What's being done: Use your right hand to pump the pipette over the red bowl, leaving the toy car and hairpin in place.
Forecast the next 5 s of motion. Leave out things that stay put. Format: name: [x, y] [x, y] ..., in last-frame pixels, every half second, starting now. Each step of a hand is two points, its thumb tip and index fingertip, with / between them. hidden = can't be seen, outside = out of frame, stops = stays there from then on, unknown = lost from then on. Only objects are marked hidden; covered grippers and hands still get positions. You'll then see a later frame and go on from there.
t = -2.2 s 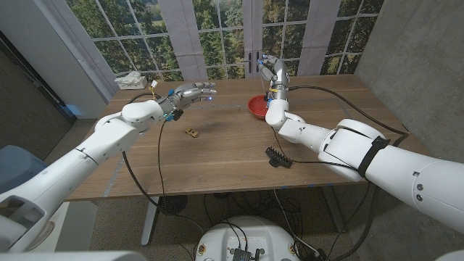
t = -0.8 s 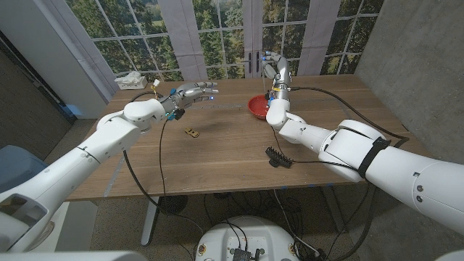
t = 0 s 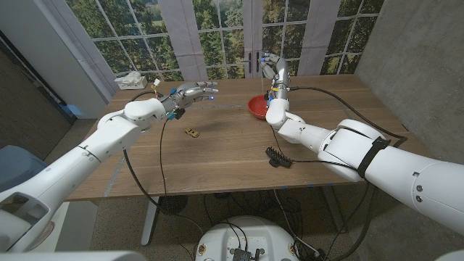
clear plastic pipette: [262, 77] [262, 78] [262, 78] [262, 77] [261, 76] [260, 75] [261, 74] [261, 73] [263, 71] [267, 69] [271, 70]
right robot hand: [261, 63]/[262, 59] [260, 64]/[260, 59] [260, 63]/[260, 59] [260, 62]/[260, 58] [259, 61]/[259, 57] [259, 60]/[259, 56] [260, 60]/[260, 55] [261, 58]/[261, 53] [264, 56]/[264, 52] [269, 54]/[270, 50] [274, 55]/[276, 51]

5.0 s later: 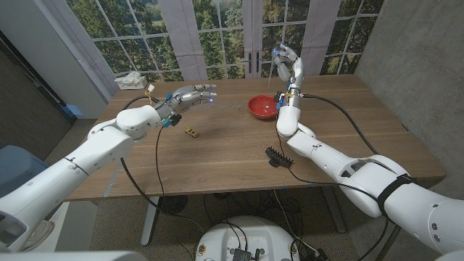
clear plastic pipette: [271, 70] [275, 73] [279, 77] [283, 81] [287, 85] [291, 90] [296, 96] [299, 103] [302, 110] [299, 111] [298, 116]
right robot hand: [274, 55]/[276, 51] [278, 57]/[280, 54] [283, 61]/[285, 57] [287, 66]/[288, 62] [290, 71]/[290, 67] [293, 75]/[294, 71] [297, 81]/[298, 78] [301, 89]/[301, 86] [304, 98]/[304, 94] [304, 101]/[304, 98] [304, 102]/[306, 98]

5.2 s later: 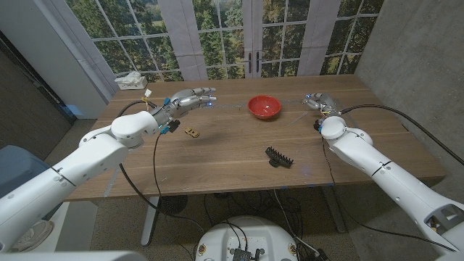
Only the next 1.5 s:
left robot hand: [215, 99]/[215, 89] [215, 95]/[212, 83] [210, 88]/[209, 78] [198, 83]/[196, 75]
right robot hand: [304, 102]/[307, 96] [299, 91]/[297, 89] [299, 93]/[297, 81] [294, 86]/[295, 75]

